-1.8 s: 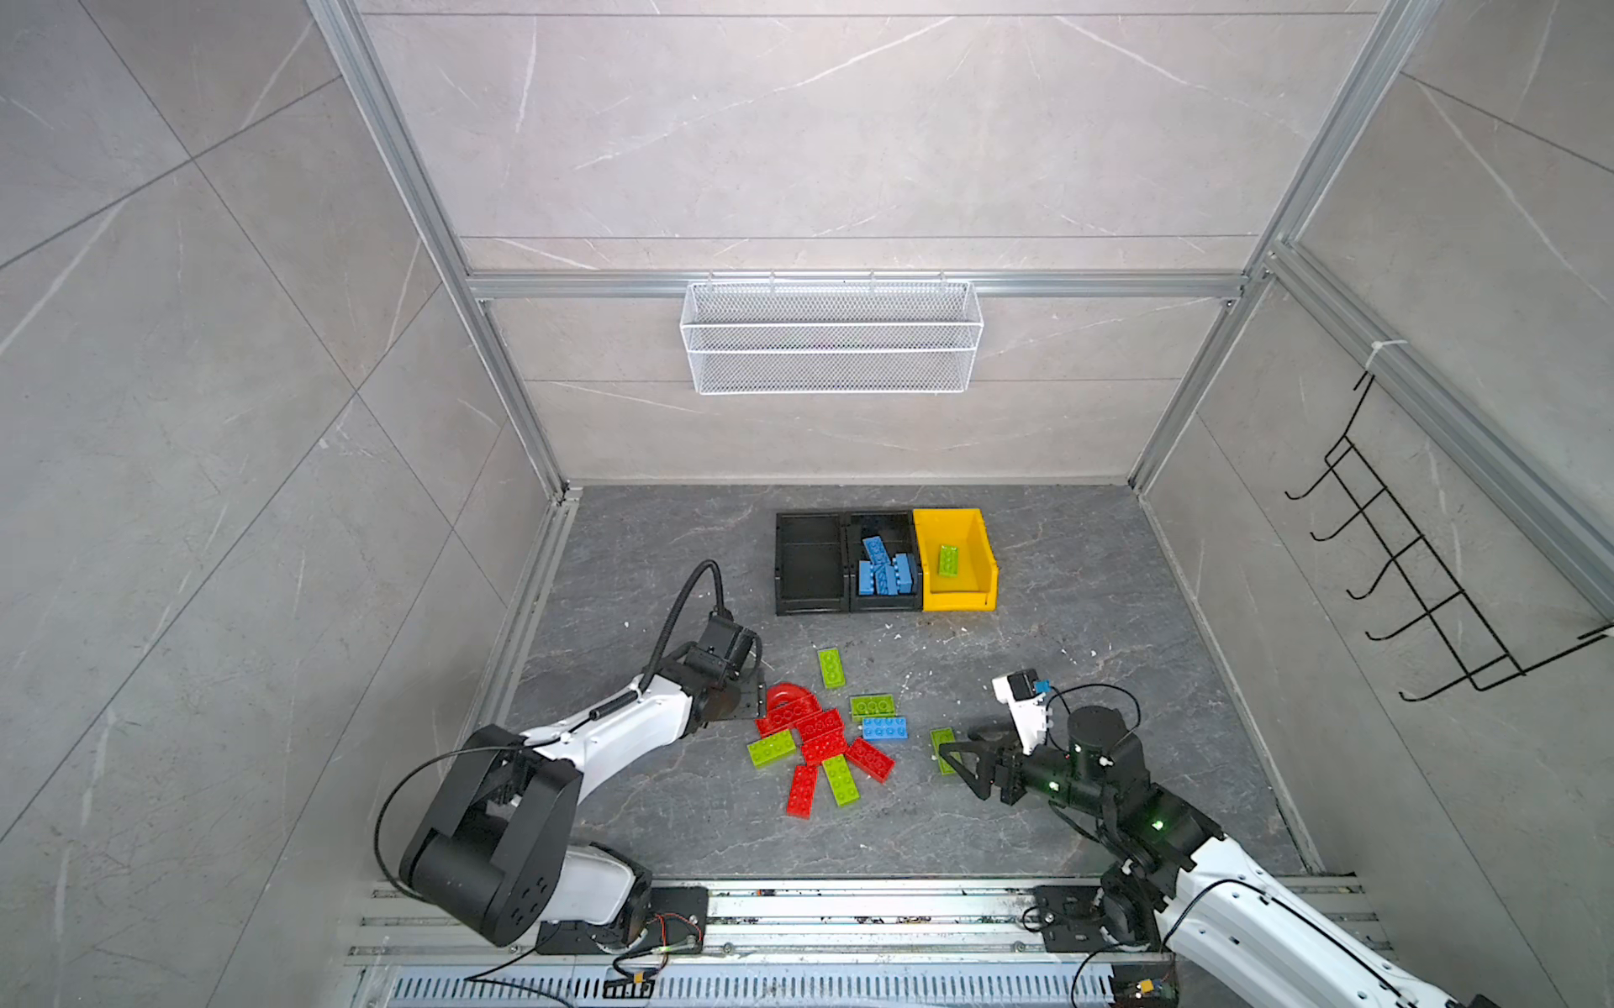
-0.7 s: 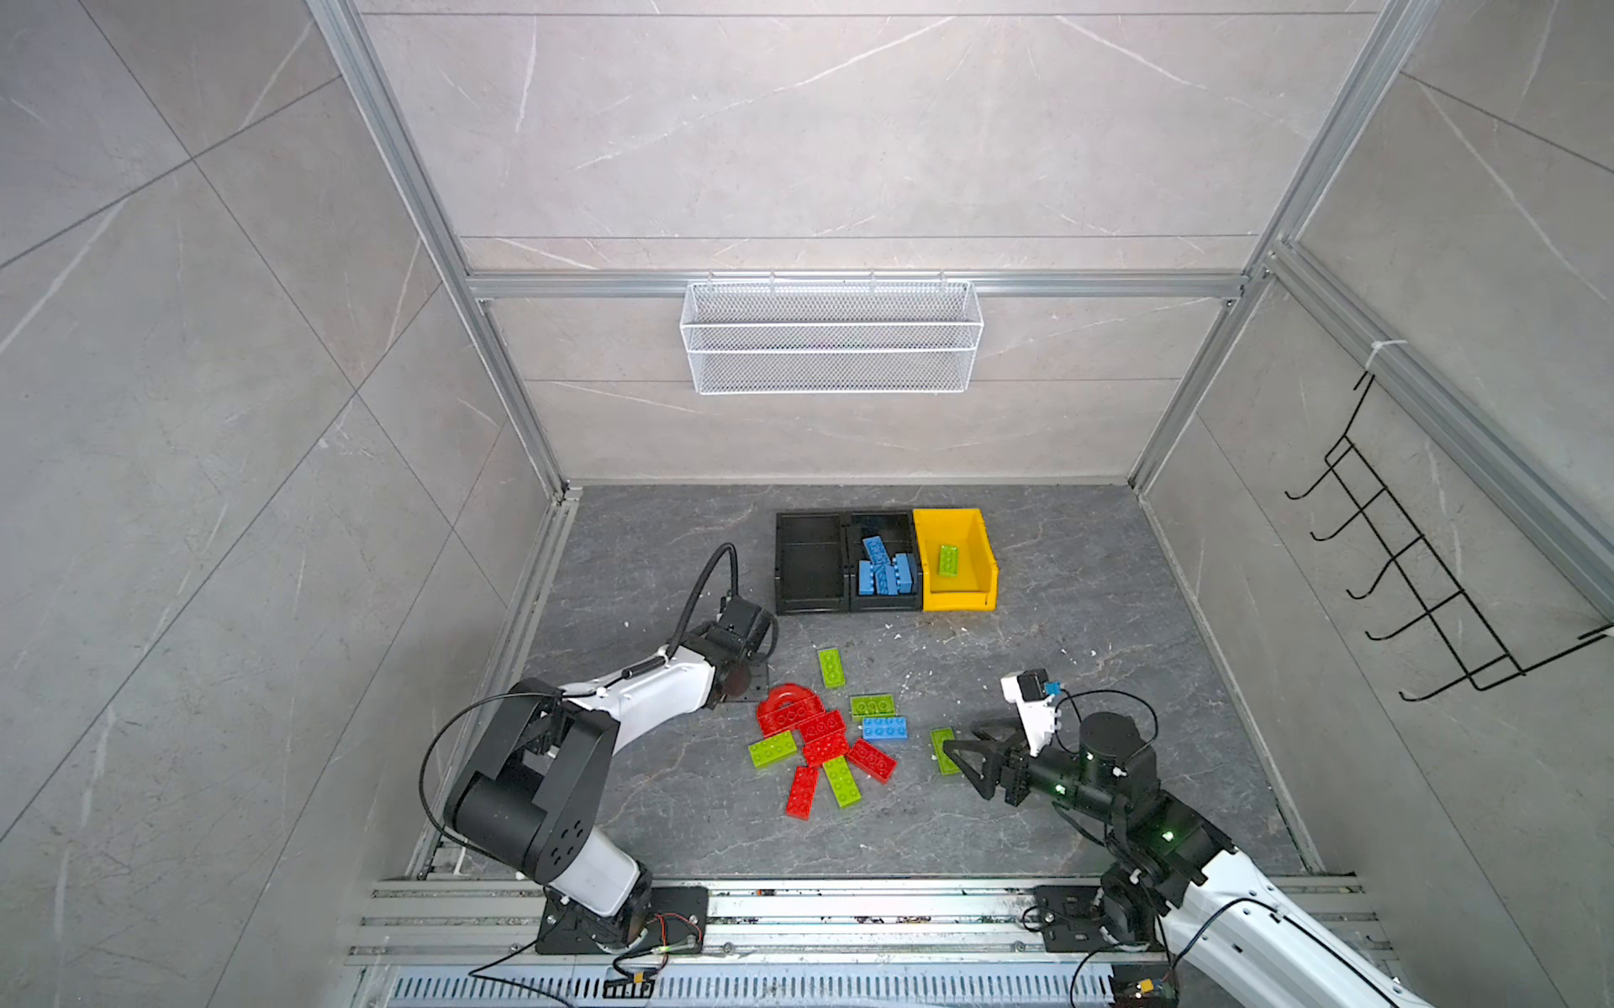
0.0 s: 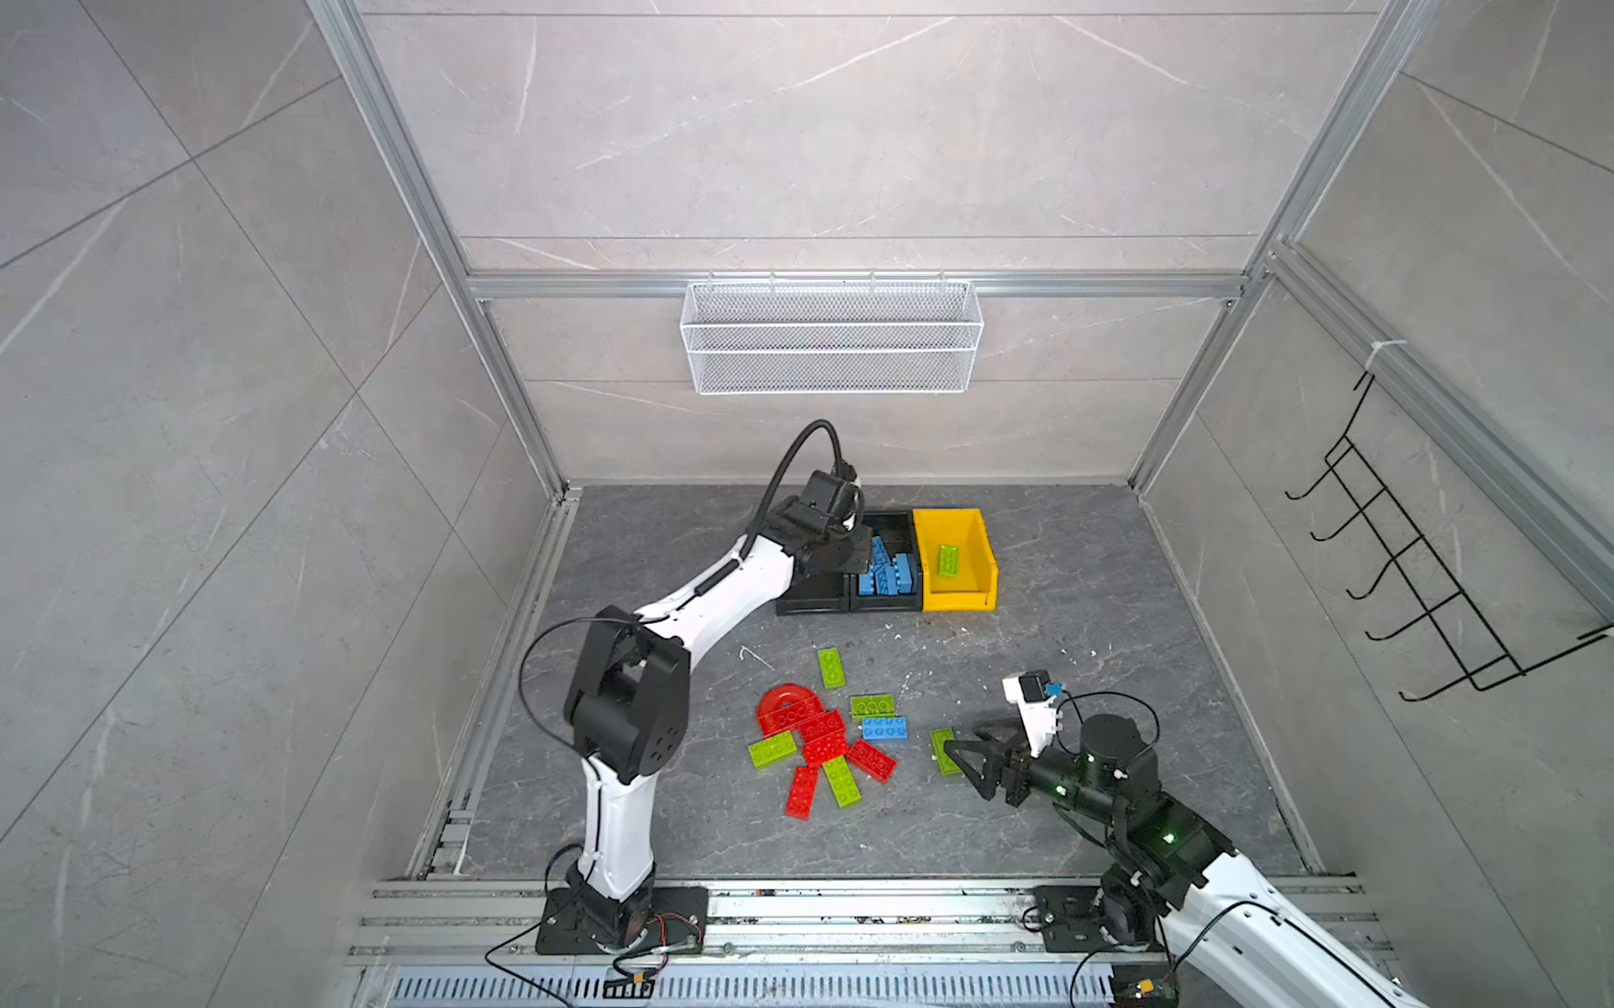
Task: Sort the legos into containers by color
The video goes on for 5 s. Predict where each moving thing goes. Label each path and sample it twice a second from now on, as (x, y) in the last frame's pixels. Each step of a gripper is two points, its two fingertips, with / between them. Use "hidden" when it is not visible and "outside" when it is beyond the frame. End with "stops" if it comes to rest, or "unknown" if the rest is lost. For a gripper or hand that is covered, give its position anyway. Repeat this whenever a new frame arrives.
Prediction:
left gripper: (845, 570)/(865, 564) (873, 559)/(890, 549) (877, 562)/(899, 549) (836, 578)/(845, 595) (780, 603)/(781, 648) (728, 634)/(738, 677) (723, 631)/(735, 677) stops
right gripper: (946, 746)/(984, 796) (946, 746)/(984, 796) (944, 746)/(981, 796) (946, 739)/(980, 788) (922, 726)/(951, 771) (840, 700)/(862, 735) (817, 682)/(838, 716) (811, 659)/(833, 686) (829, 652)/(849, 679) (848, 645)/(866, 671) (902, 600)/(916, 627)

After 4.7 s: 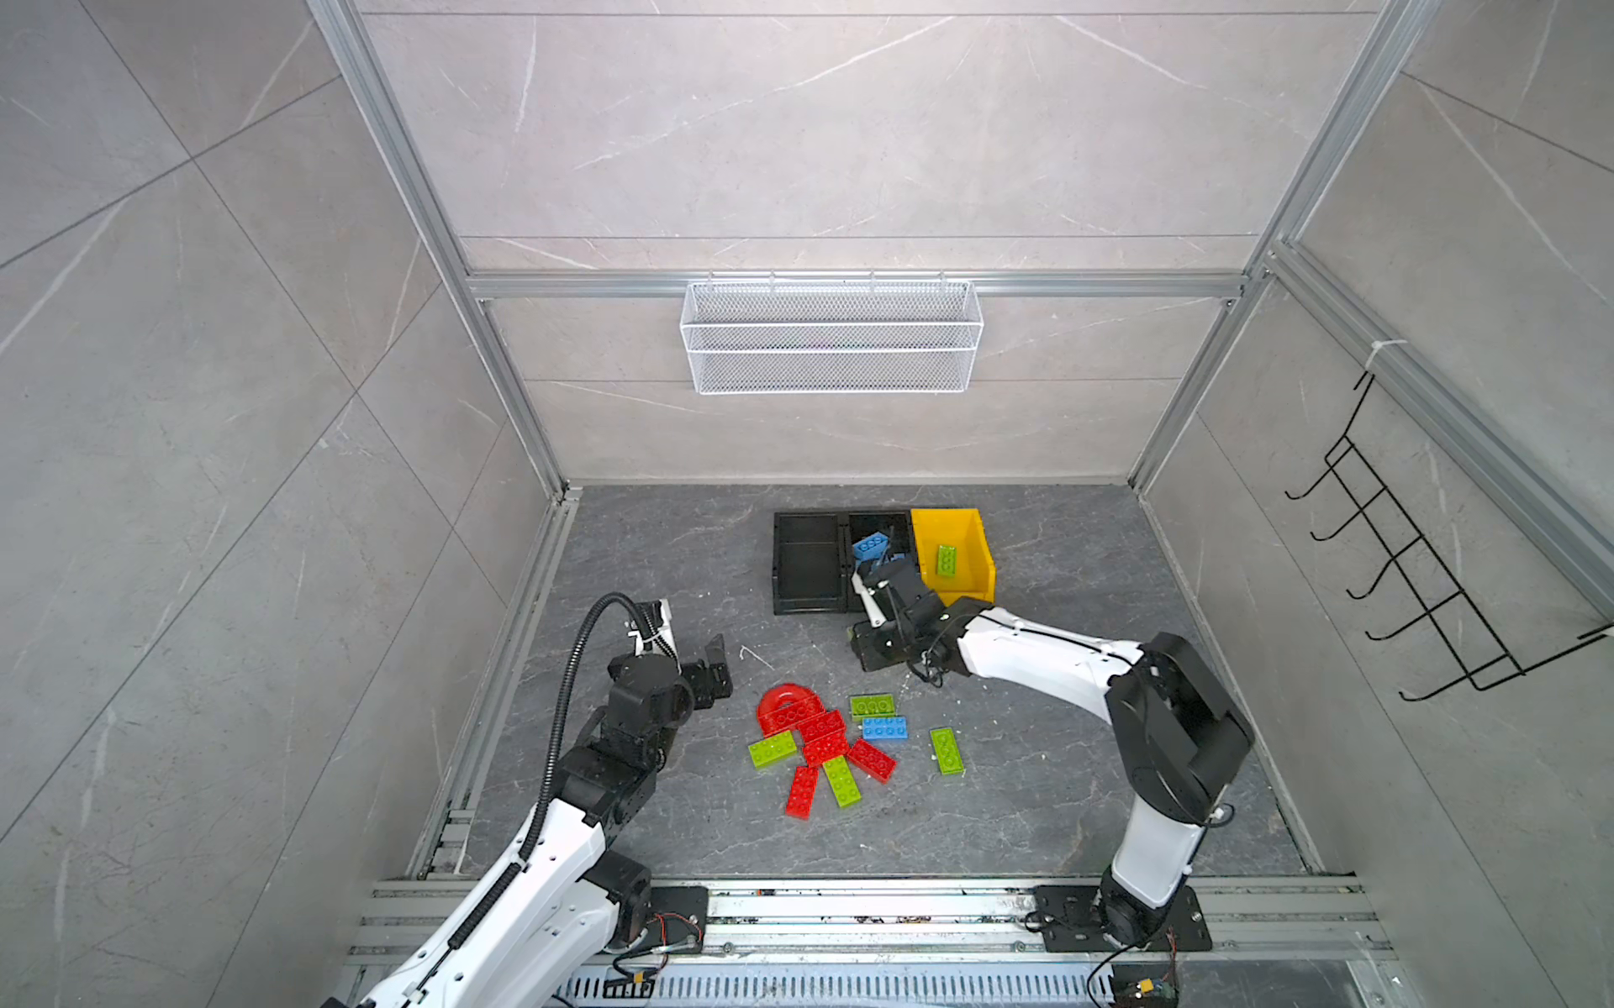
right gripper: (855, 643)/(873, 668) (931, 573)/(943, 599) (950, 545)/(958, 573) (945, 540)/(952, 572) (893, 636)/(912, 671) (862, 688)/(883, 726) (848, 696)/(866, 731) (843, 698)/(860, 733) (848, 692)/(865, 725) (863, 663)/(878, 696) (911, 584)/(920, 615)

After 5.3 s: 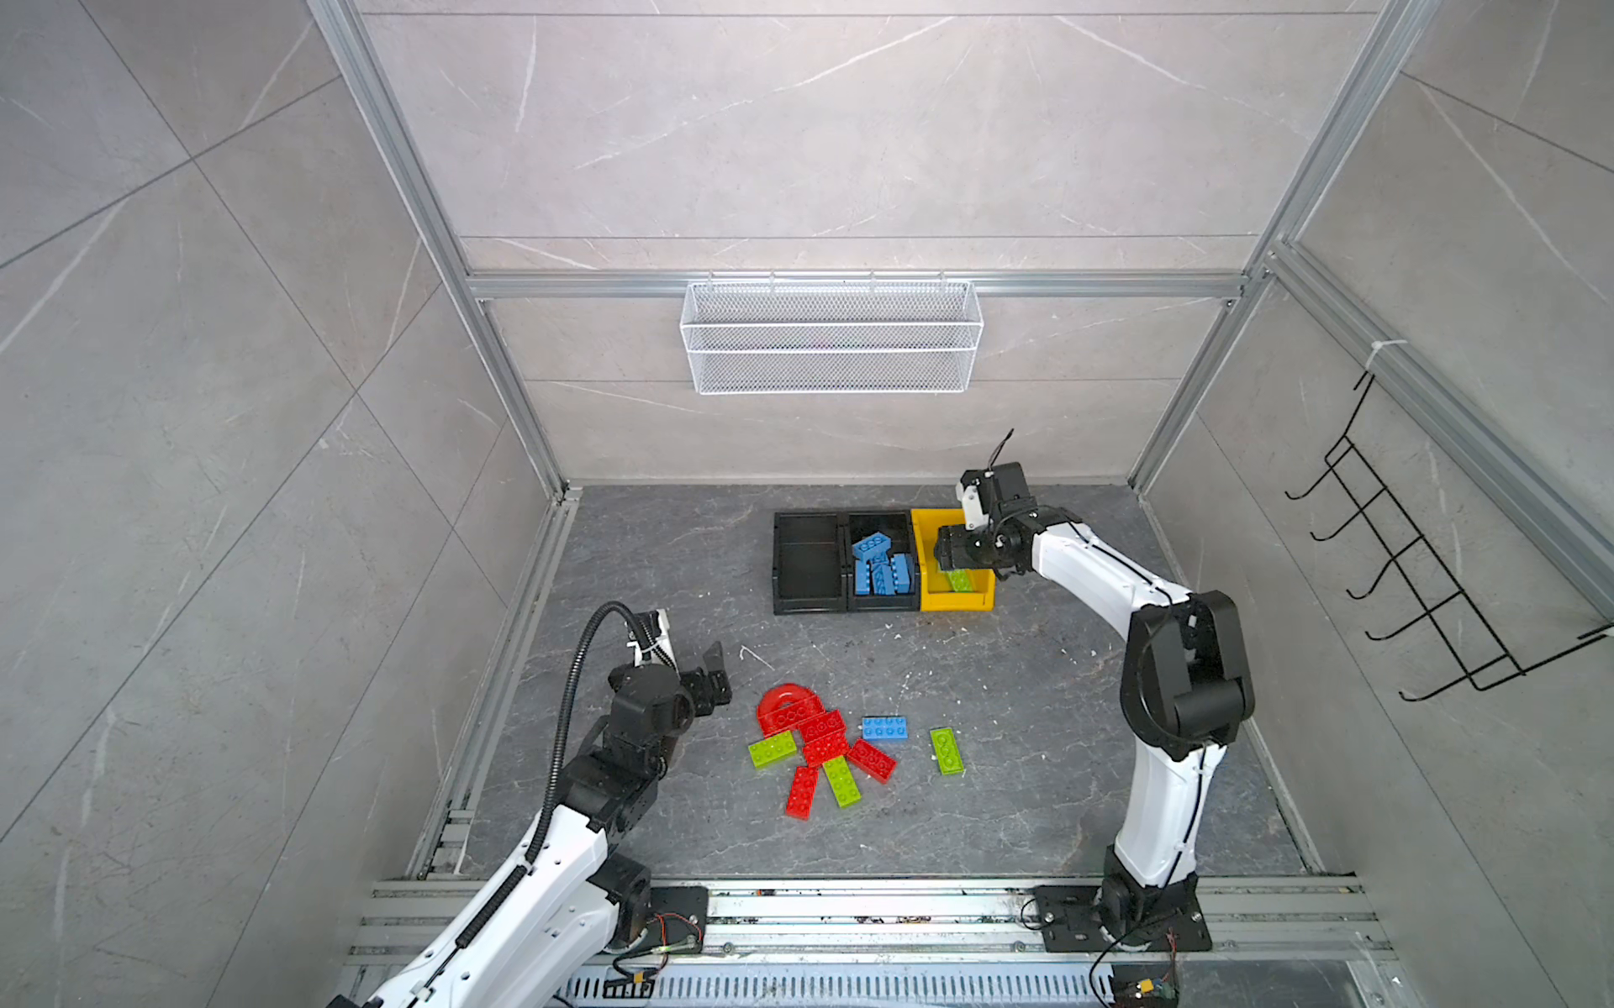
green lego brick: (946, 751) (946, 751) (946, 751) (946, 751) (946, 751) (946, 751) (949, 730) (952, 627) (957, 549) (953, 557) hidden
right gripper: (941, 537)/(946, 567) (933, 528)/(941, 558) (936, 547)/(943, 580) (910, 696)/(928, 736) (924, 722)/(948, 755) (926, 741)/(956, 763) (930, 720)/(957, 738) (940, 617)/(962, 637) (946, 532)/(965, 553) (936, 532)/(952, 558) (915, 604)/(929, 641)

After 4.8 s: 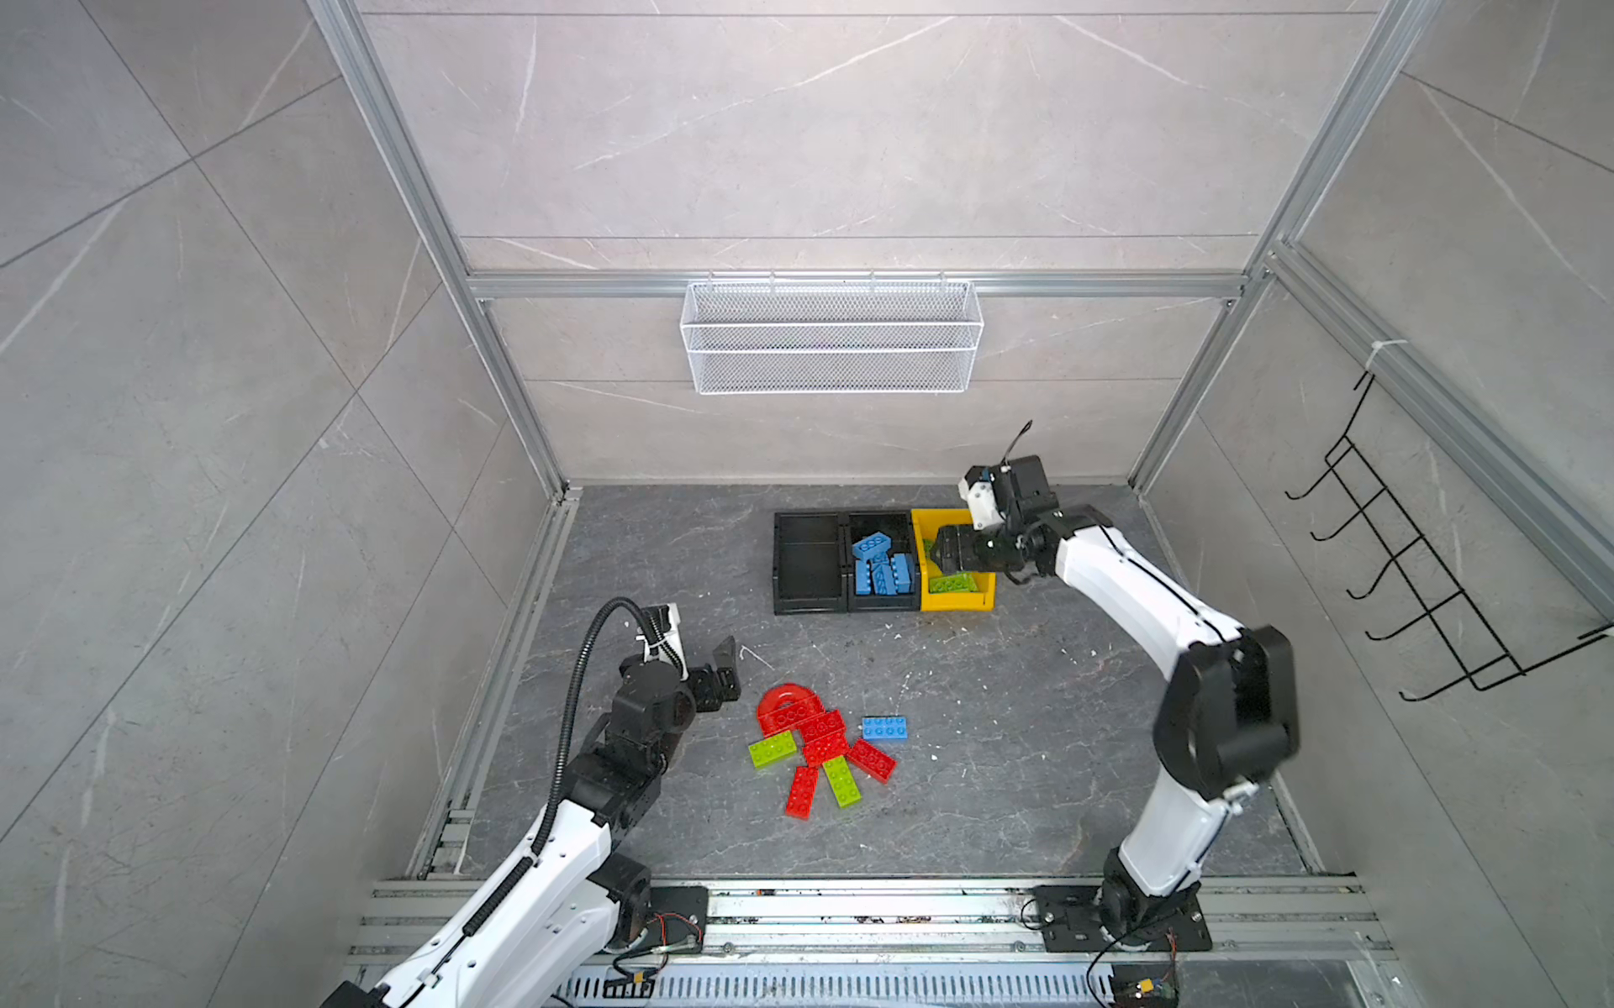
blue lego brick: (883, 728) (883, 728) hidden hidden hidden hidden hidden hidden (875, 562) stops
right gripper: (933, 539)/(946, 572) (888, 701)/(903, 743) (857, 708)/(873, 746) (847, 721)/(865, 753) (873, 728)/(888, 761) (864, 655)/(877, 688) (869, 576)/(879, 604) (865, 542)/(878, 570) (870, 544)/(885, 577) (868, 698)/(903, 728) (875, 751)/(905, 786)

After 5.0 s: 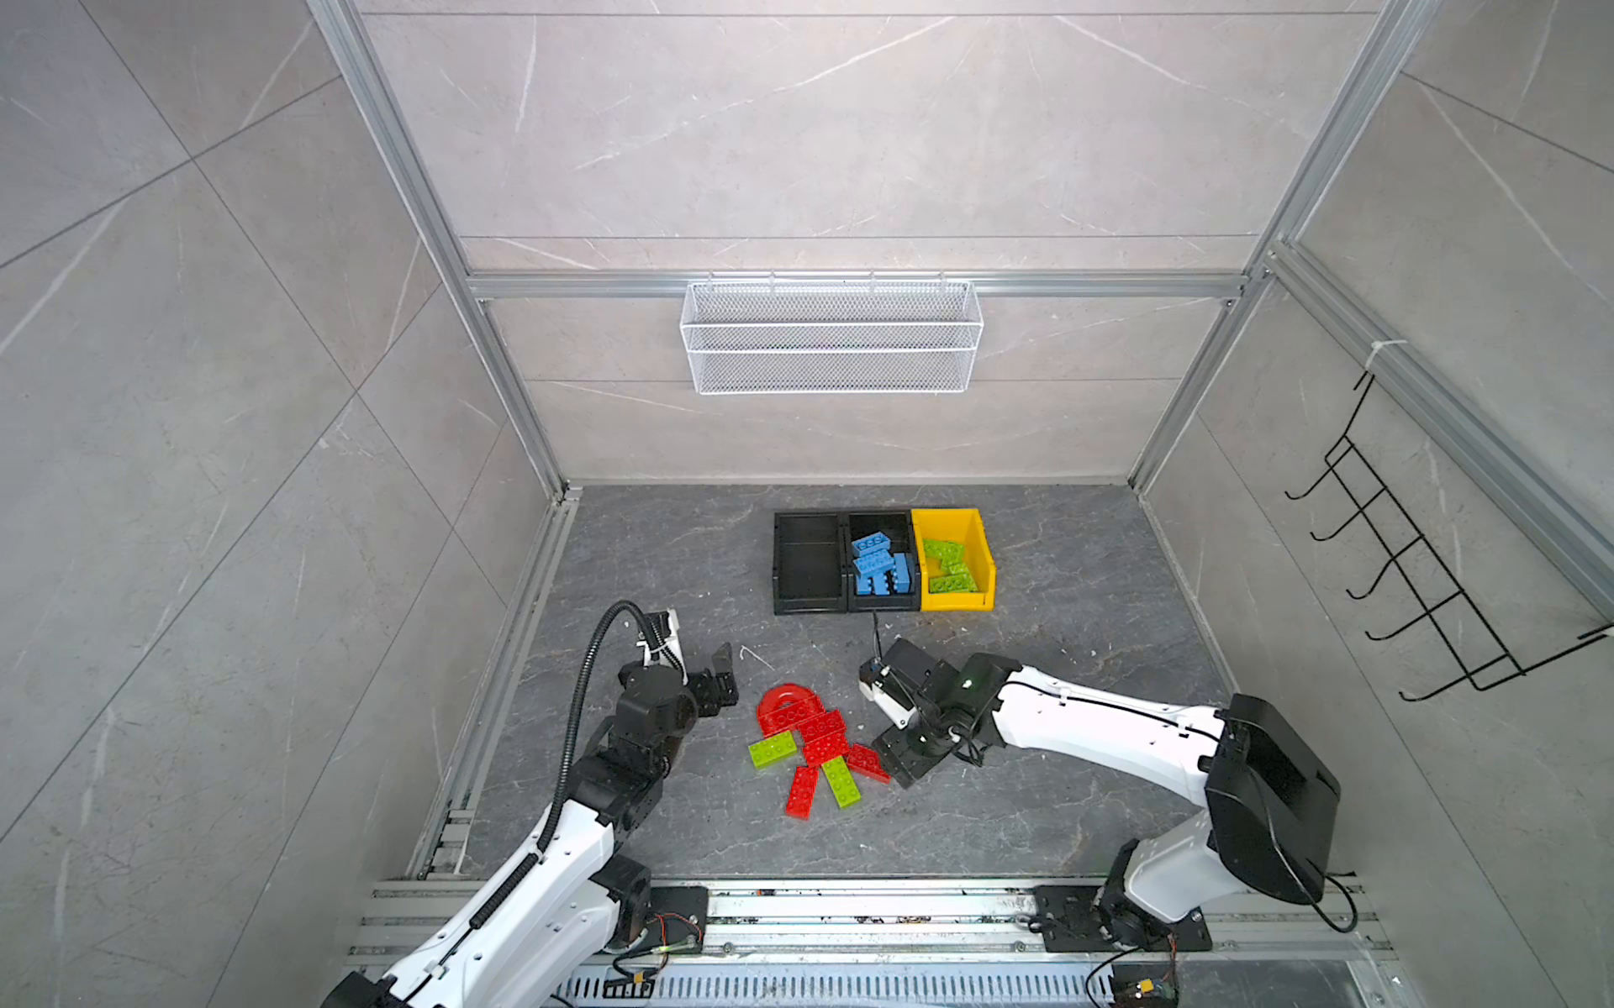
red lego brick: (868, 761) (868, 761) hidden hidden (830, 655) (820, 593) (809, 569) (805, 561) stops
right gripper: (875, 751)/(905, 786) (858, 775)/(890, 804) (851, 764)/(878, 789) (847, 724)/(871, 749) (828, 658)/(847, 688) (817, 587)/(832, 617) (801, 546)/(818, 574) (809, 621)/(830, 650) (825, 722)/(850, 755) (810, 748)/(832, 779) (810, 740)/(830, 768)

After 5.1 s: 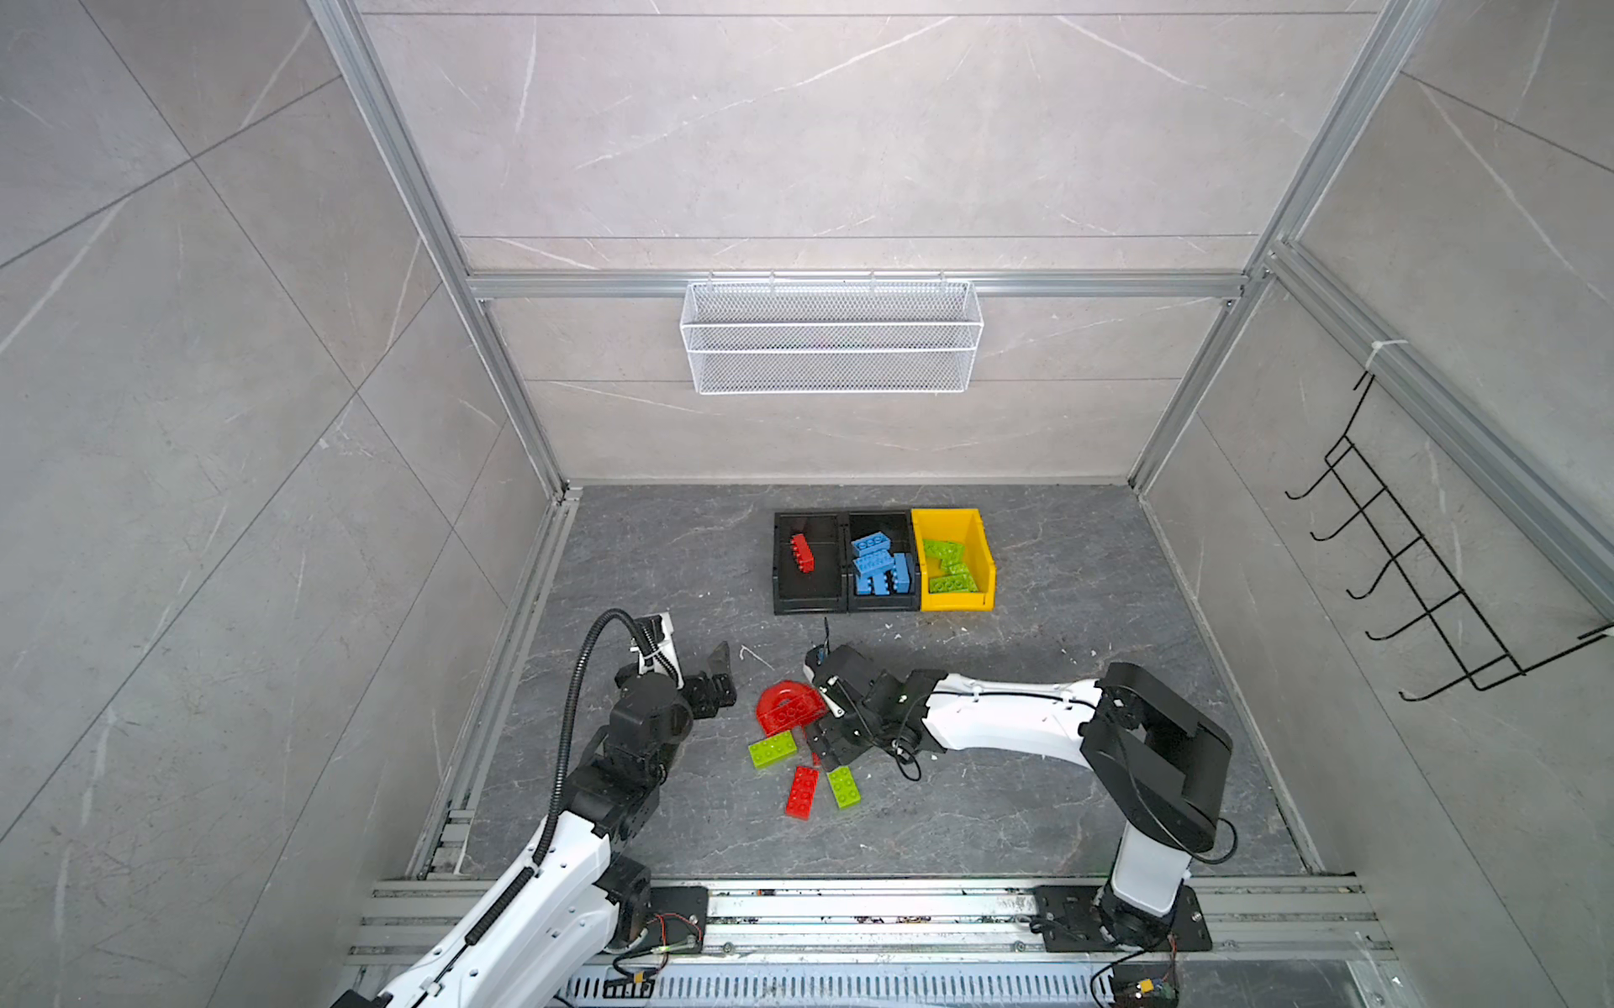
red lego brick: (827, 743) (870, 736) hidden hidden hidden (825, 627) (804, 564) (802, 570) stops
right gripper: (810, 738)/(830, 766) (847, 708)/(870, 741) (852, 730)/(880, 760) (856, 726)/(882, 753) (852, 697)/(873, 724) (823, 618)/(841, 648) (802, 552)/(815, 582) (811, 591)/(827, 622) (819, 629)/(840, 662) (818, 673)/(841, 707) (802, 721)/(825, 756)

